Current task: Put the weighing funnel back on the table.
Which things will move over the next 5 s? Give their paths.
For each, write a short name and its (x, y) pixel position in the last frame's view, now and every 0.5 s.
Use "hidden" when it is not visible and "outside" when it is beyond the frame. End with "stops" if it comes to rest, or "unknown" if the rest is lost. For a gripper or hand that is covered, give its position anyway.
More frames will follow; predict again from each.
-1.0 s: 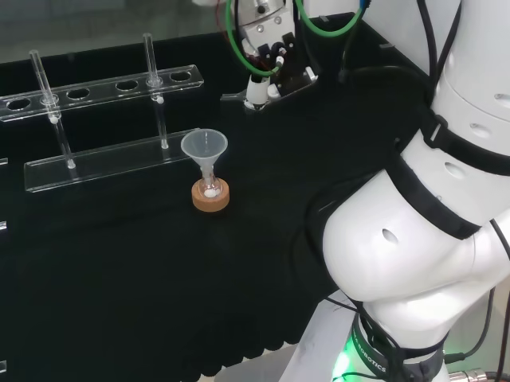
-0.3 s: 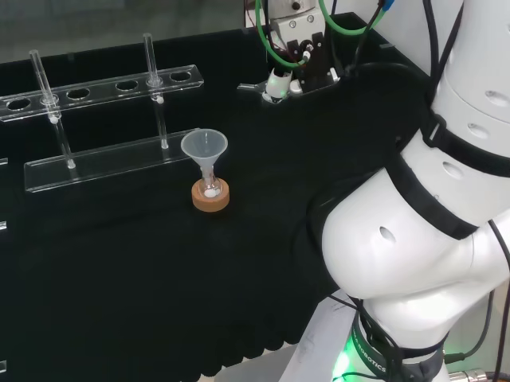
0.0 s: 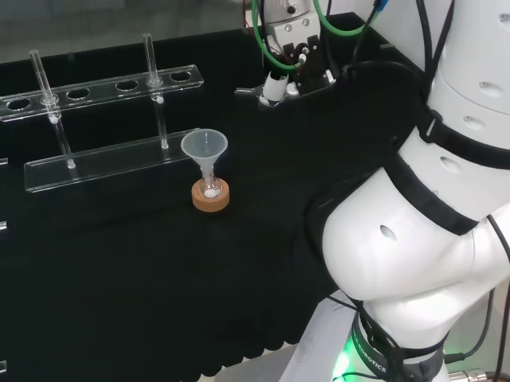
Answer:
glass weighing funnel: (259, 96) (255, 104) (257, 107) (260, 114) (260, 120) (257, 124) (257, 126) (258, 127) (257, 129) stops
robot's hand: (275, 97) (271, 104) (271, 106) (273, 112) (272, 119) (268, 124) (268, 126) (269, 127) (268, 129) (265, 131) (258, 125)

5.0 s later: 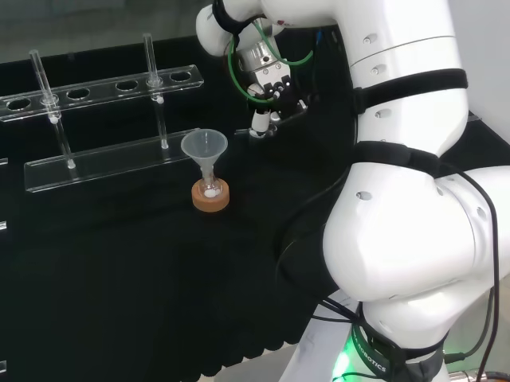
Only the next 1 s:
robot's hand: (258, 125) (254, 116) (257, 102)

